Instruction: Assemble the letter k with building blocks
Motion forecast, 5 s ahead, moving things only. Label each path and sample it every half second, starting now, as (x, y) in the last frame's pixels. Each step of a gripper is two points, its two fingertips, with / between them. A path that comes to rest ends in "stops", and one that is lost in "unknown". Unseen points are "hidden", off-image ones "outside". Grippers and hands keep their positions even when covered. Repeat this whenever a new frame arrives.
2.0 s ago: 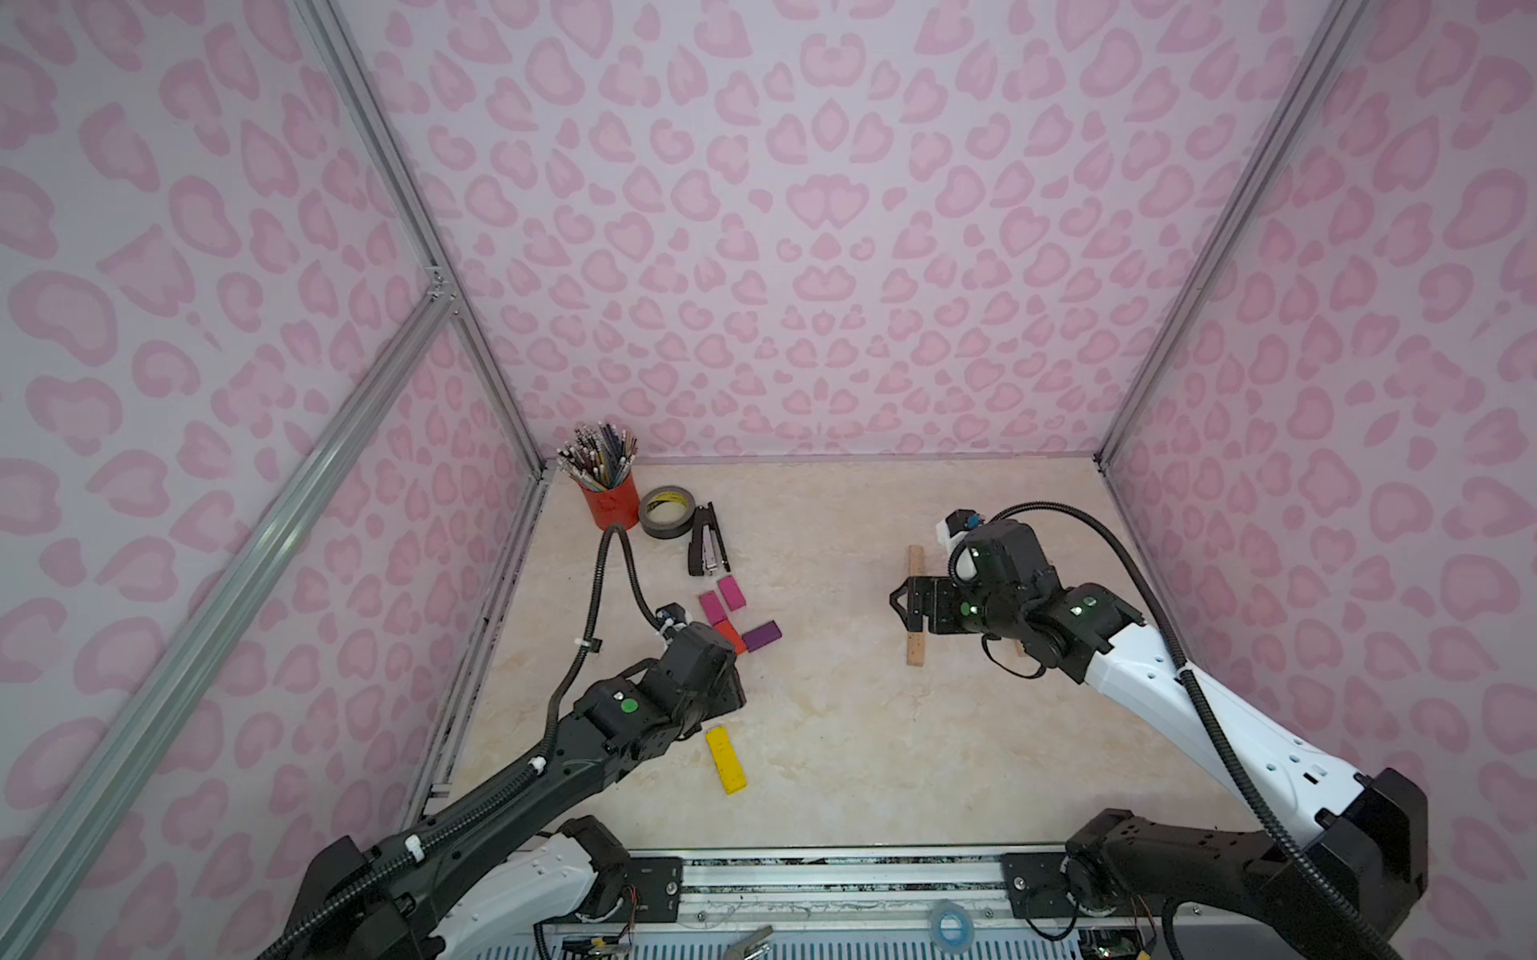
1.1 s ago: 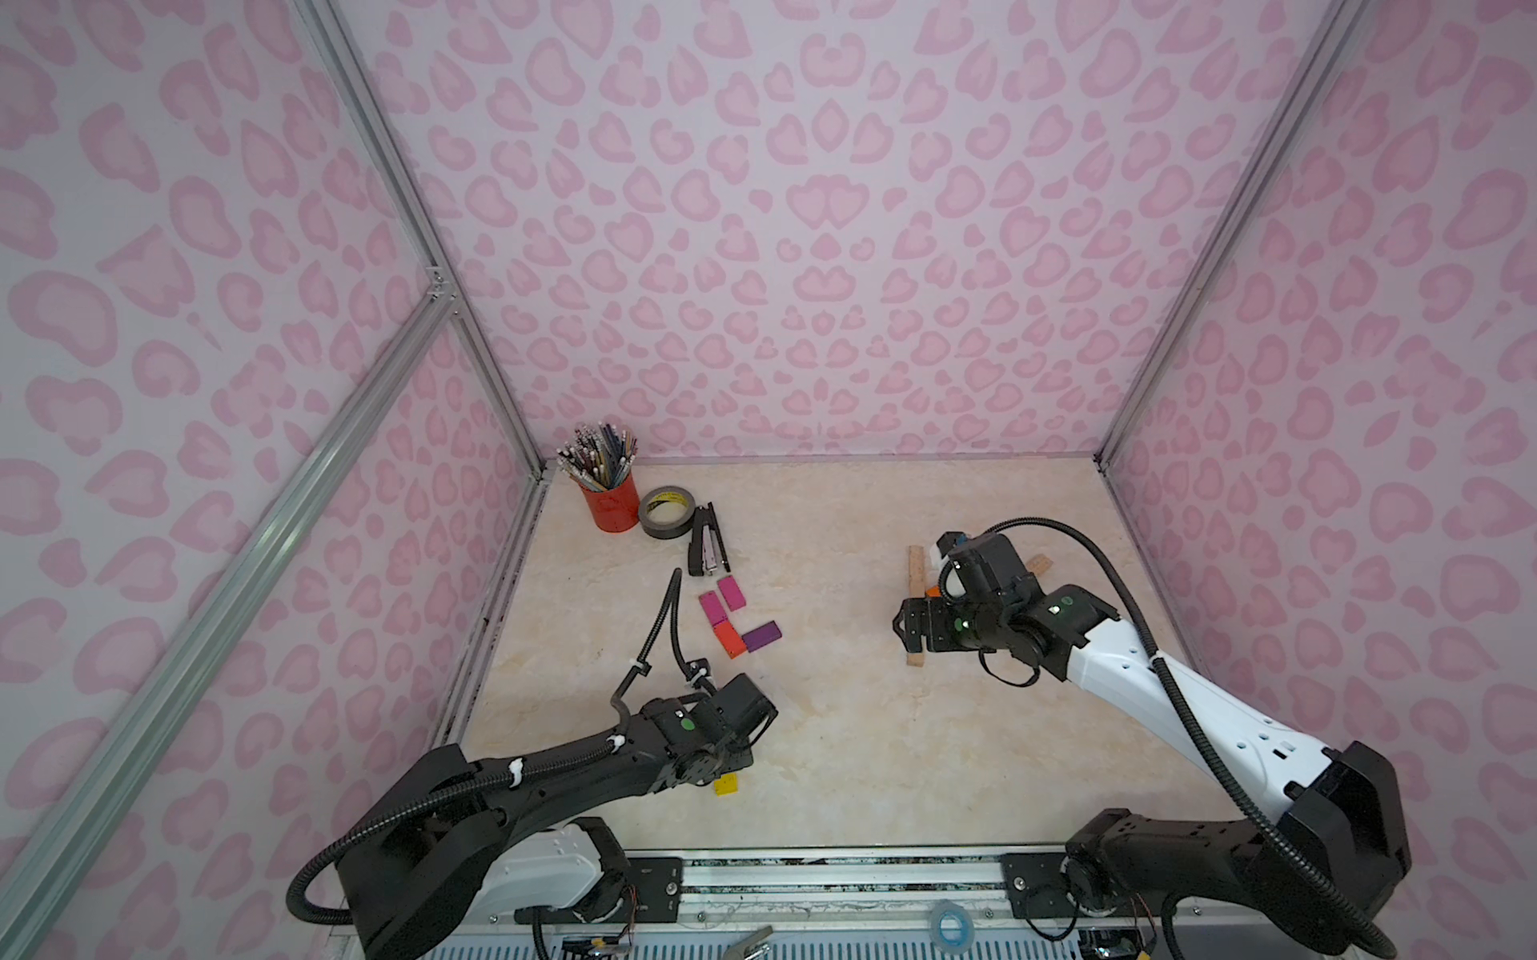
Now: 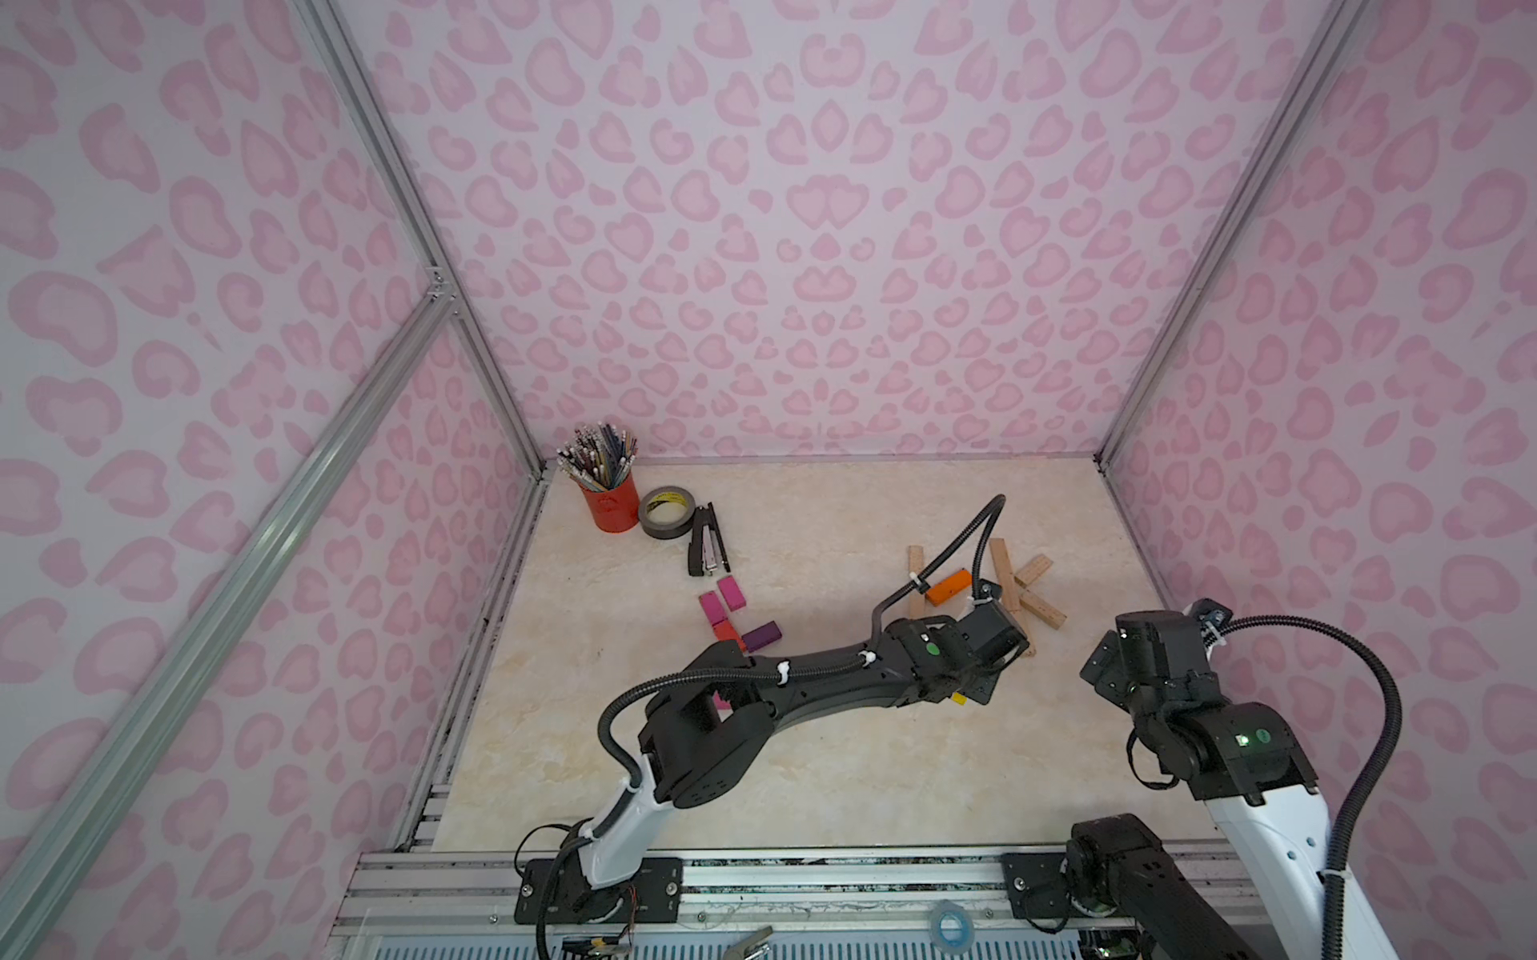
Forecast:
yellow block: (970, 679) (985, 687) (985, 689) (985, 689) (985, 689) (987, 690) (990, 688) (995, 639) (970, 641) stops
robot's left gripper: (965, 657)/(983, 665) (986, 671)/(1003, 680) (991, 659)/(1015, 672) (902, 597)/(936, 610) (820, 619)/(856, 656) (804, 634)/(842, 704) (803, 644)/(837, 718) (787, 634)/(824, 704) (768, 619)/(803, 688) stops
robot's right gripper: (1109, 651)/(1180, 693) (1117, 660)/(1189, 704) (1117, 658)/(1188, 702) (1058, 646)/(1127, 680) (1002, 675)/(1057, 695) (979, 681)/(1021, 696) (978, 693)/(996, 698) (985, 638)/(1000, 637) (979, 657)/(986, 644) (968, 660)/(975, 649) (960, 650)/(972, 636)

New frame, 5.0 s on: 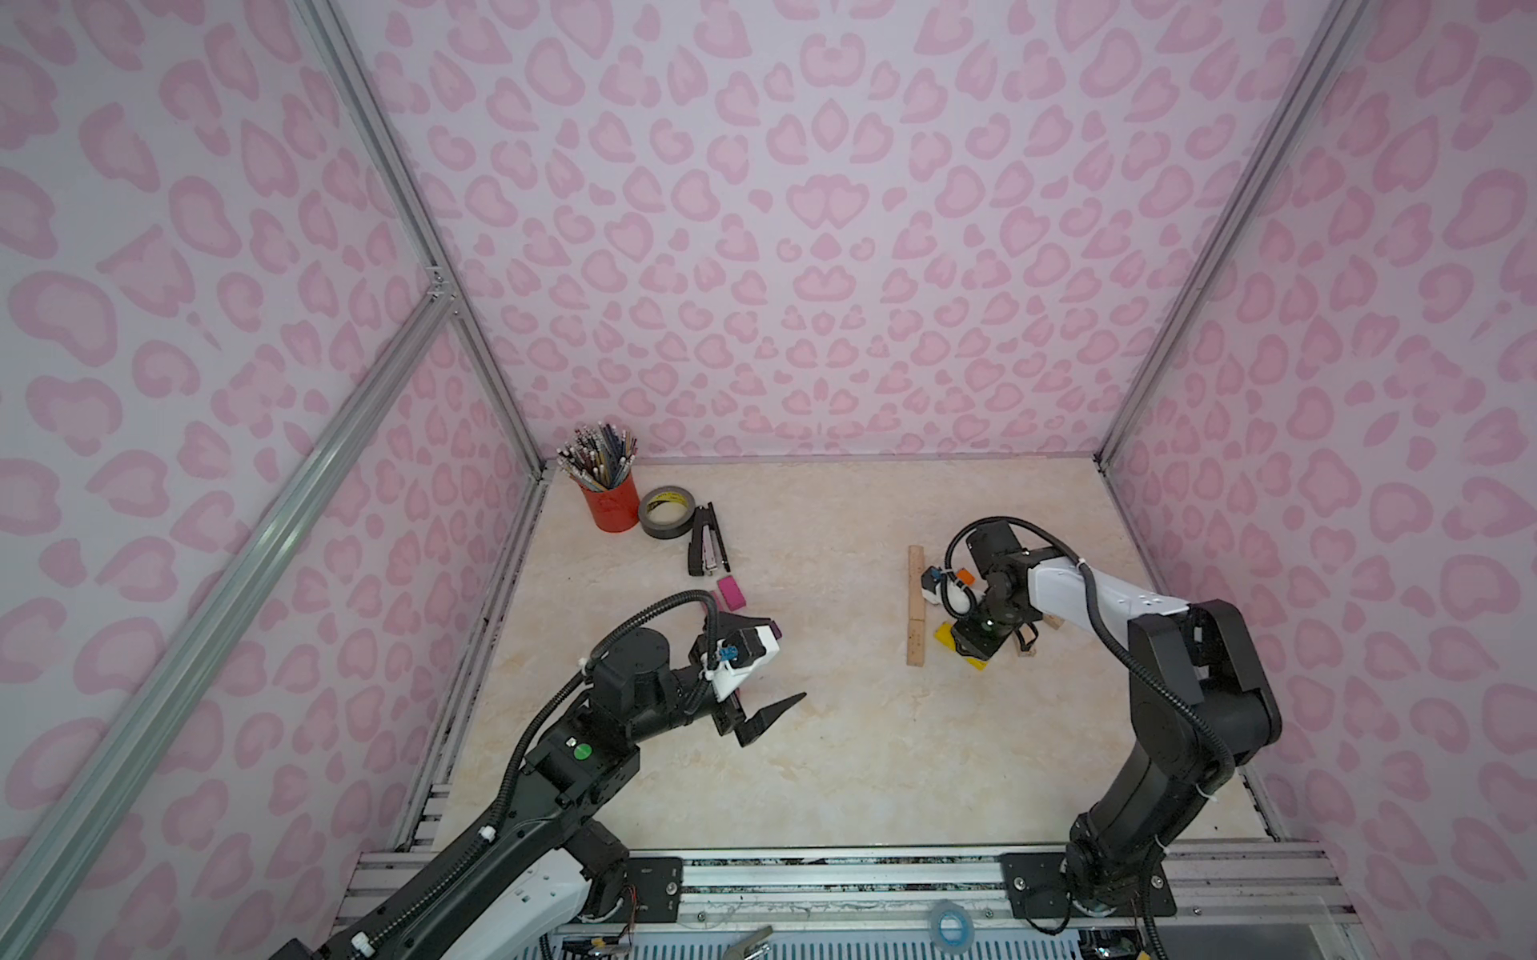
robot's right gripper: (959, 652)/(971, 638) (971, 660)/(987, 643) (966, 655)/(977, 644) (961, 649)/(971, 639) (956, 644)/(966, 635) (954, 644)/(964, 634) (951, 643)/(963, 632) (939, 612)/(974, 597) (911, 604)/(962, 600) stops

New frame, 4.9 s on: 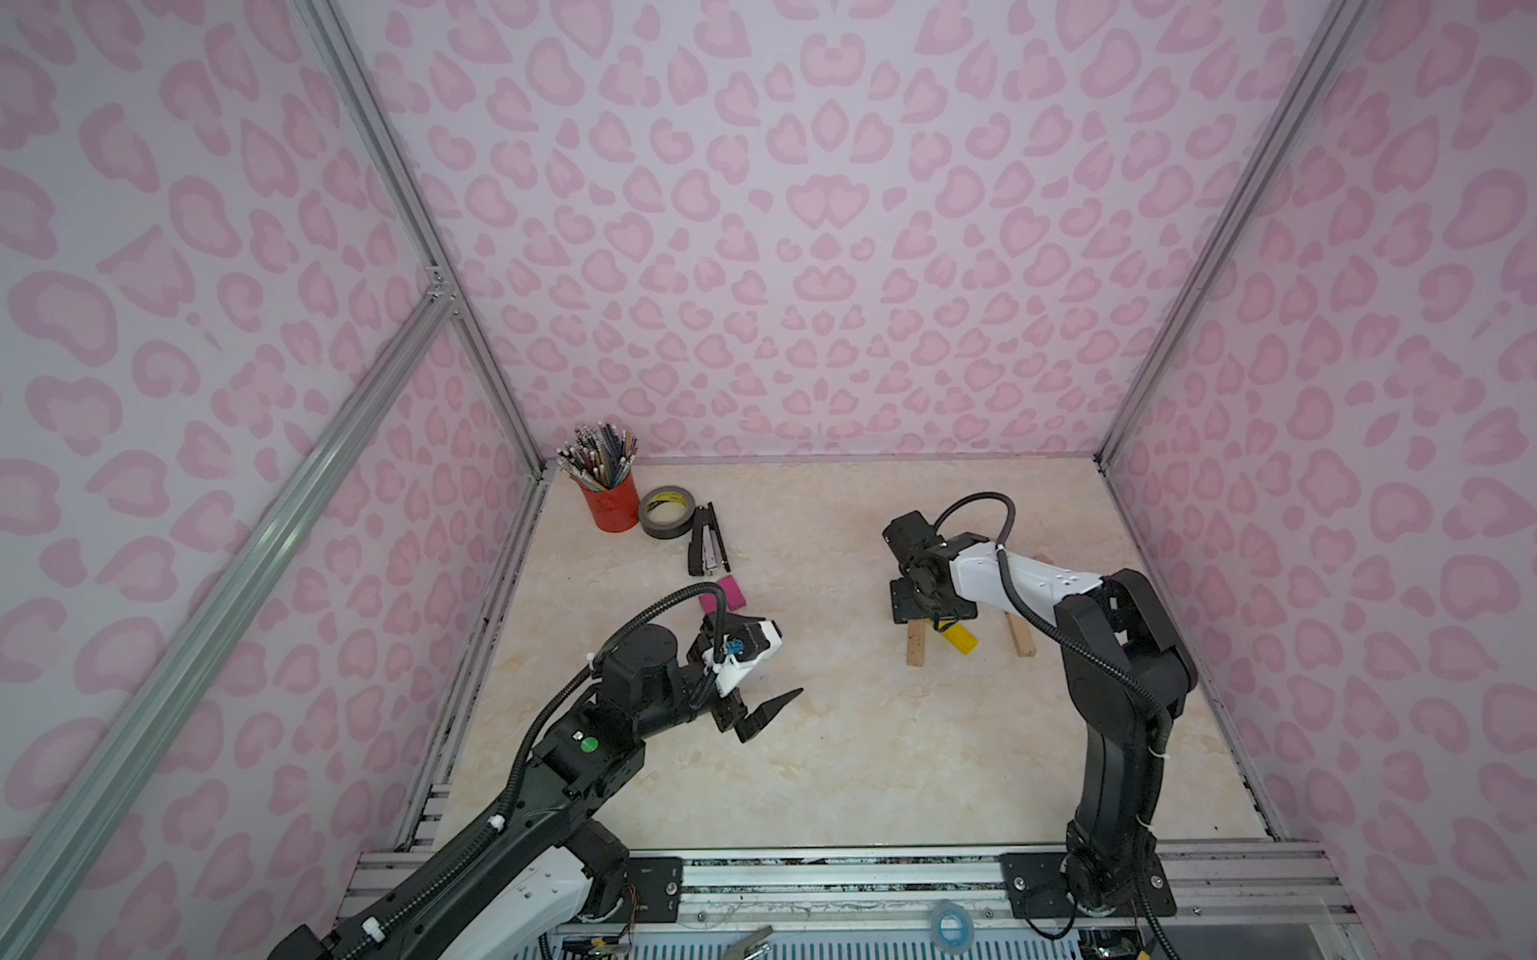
red block: hidden hidden hidden (730, 636) (730, 636) (730, 636) (744, 624) (790, 587) (829, 561) stops
robot's left gripper: (764, 622)/(799, 689) (764, 622)/(799, 690) (726, 587)/(777, 620) (678, 594)/(712, 581) (697, 627)/(726, 618) (718, 630)/(738, 624) (724, 624)/(742, 619) (786, 571)/(804, 570) (826, 547)/(843, 546) stops
robot's right gripper: (906, 610)/(954, 607) (905, 610)/(954, 606) (916, 566)/(971, 569) (876, 589)/(930, 583) (843, 627)/(901, 612) (849, 627)/(909, 612) (861, 612)/(923, 602) (910, 593)/(974, 598) (916, 600)/(980, 608) stops

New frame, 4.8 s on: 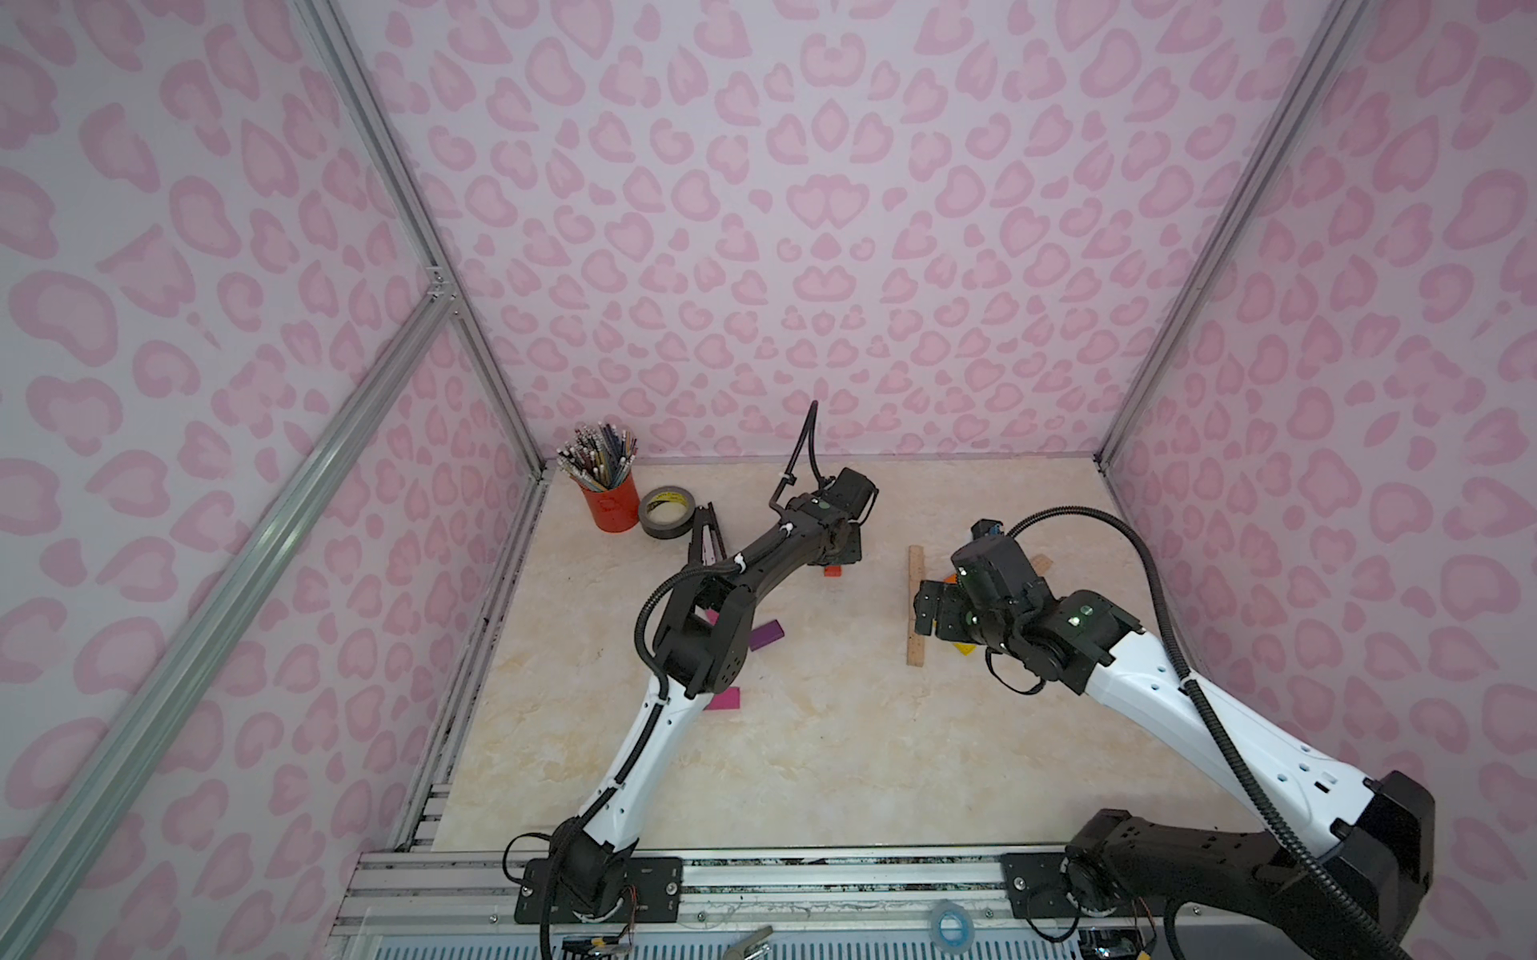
purple block: (761, 634) (761, 634) (761, 634) (761, 634) (761, 634) (761, 634) hidden hidden hidden (834, 598) (833, 596)
robot's left gripper: (822, 551)/(843, 550) (817, 516)/(862, 513) (764, 523)/(814, 527) (734, 580)/(773, 604) (749, 603)/(779, 631) (754, 614)/(775, 635) (763, 628)/(774, 638) (803, 594)/(819, 599) (828, 589)/(845, 590) stops

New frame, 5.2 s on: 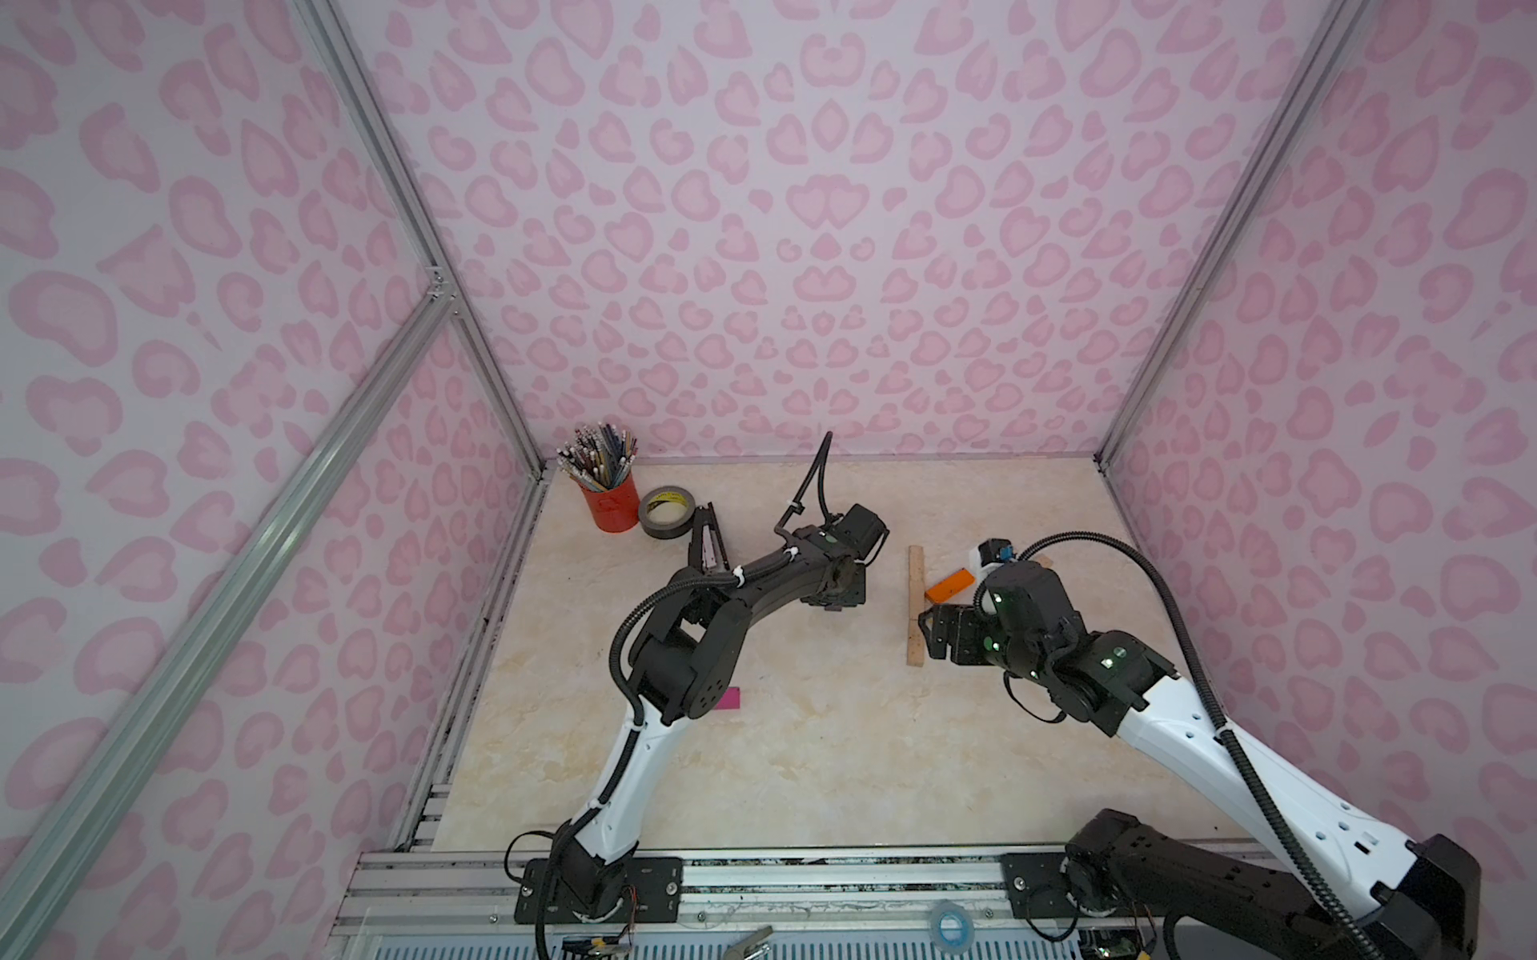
magenta block: hidden hidden hidden hidden hidden hidden hidden (730, 590) (730, 590) (730, 593) (778, 608)
robot's left gripper: (825, 592)/(845, 593) (823, 587)/(843, 588) (824, 582)/(843, 582) (823, 581)/(845, 581) (822, 550)/(848, 549) (723, 578)/(750, 570) (701, 595)/(727, 586) (714, 591)/(736, 583) (721, 588)/(738, 582) (723, 592)/(740, 587) (759, 586)/(775, 583)
robot's right gripper: (921, 619)/(976, 621) (921, 619)/(976, 621) (921, 619)/(976, 621) (920, 620)/(975, 621) (920, 617)/(975, 618) (911, 619)/(966, 619) (905, 614)/(959, 614) (870, 628)/(919, 617) (866, 628)/(915, 616) (868, 627)/(916, 615) (880, 616)/(931, 608)

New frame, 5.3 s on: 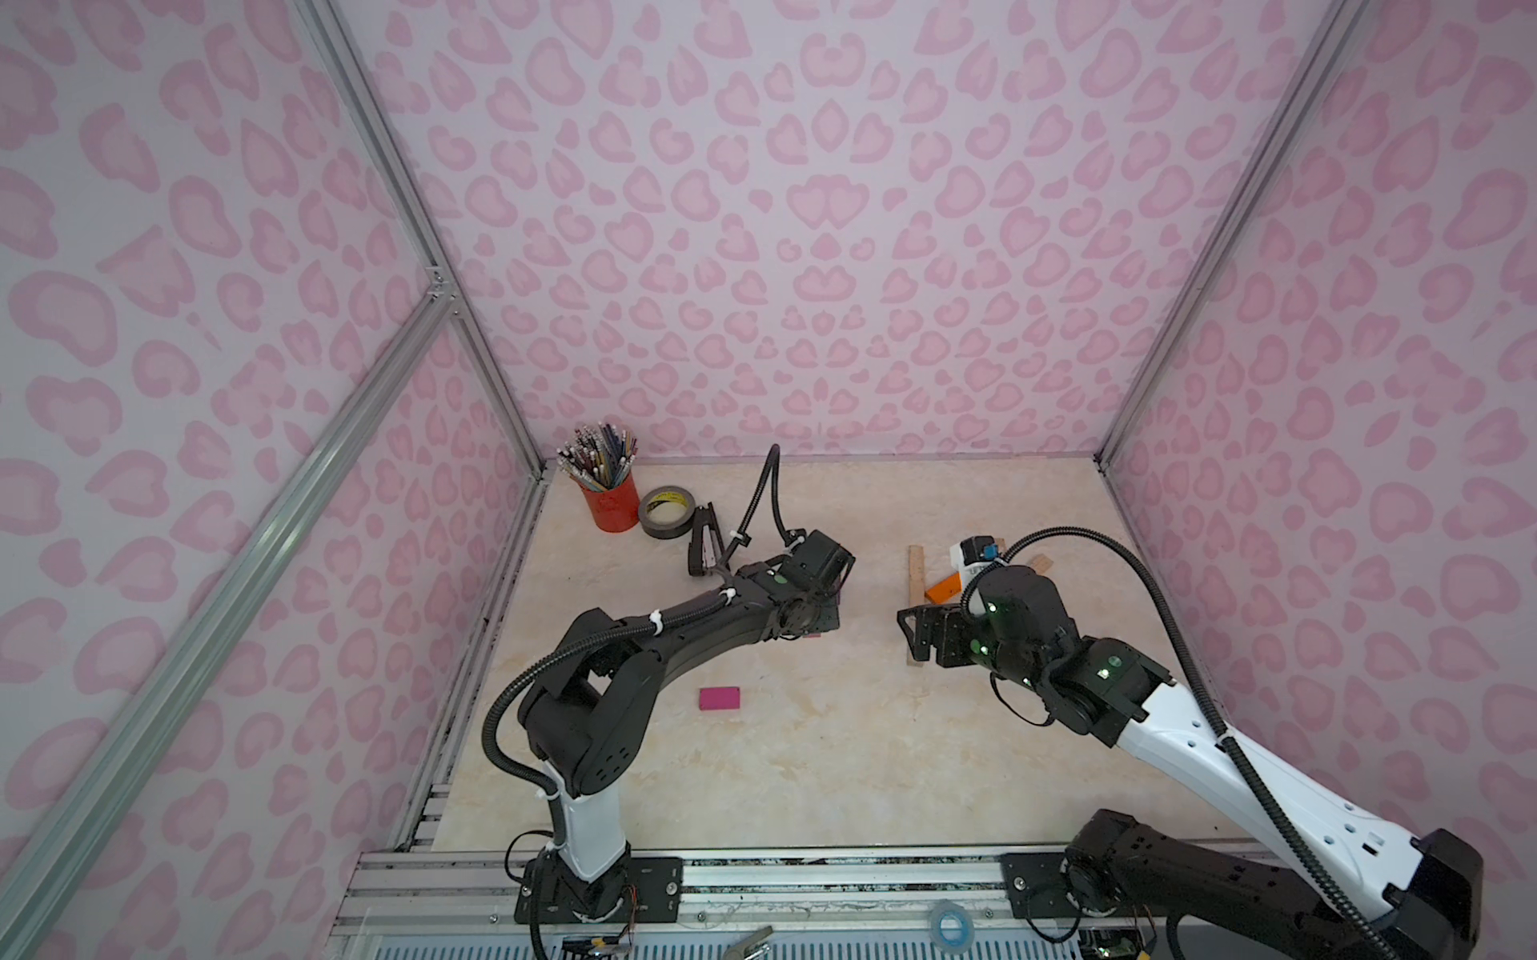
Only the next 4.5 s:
robot's left gripper: (803, 611)/(820, 610) (823, 613)/(839, 612) (825, 612)/(841, 612) (820, 610)/(842, 611) (821, 608)/(841, 609) (822, 607)/(843, 608) (820, 606)/(846, 607) (804, 566)/(836, 564) (685, 589)/(715, 578) (680, 614)/(709, 603)
robot's right gripper: (899, 616)/(953, 612) (911, 616)/(965, 615) (913, 616)/(967, 616) (913, 616)/(968, 616) (913, 616)/(968, 616) (914, 615)/(968, 616) (914, 615)/(968, 617) (913, 616)/(967, 617) (909, 617)/(963, 618) (871, 627)/(922, 618)

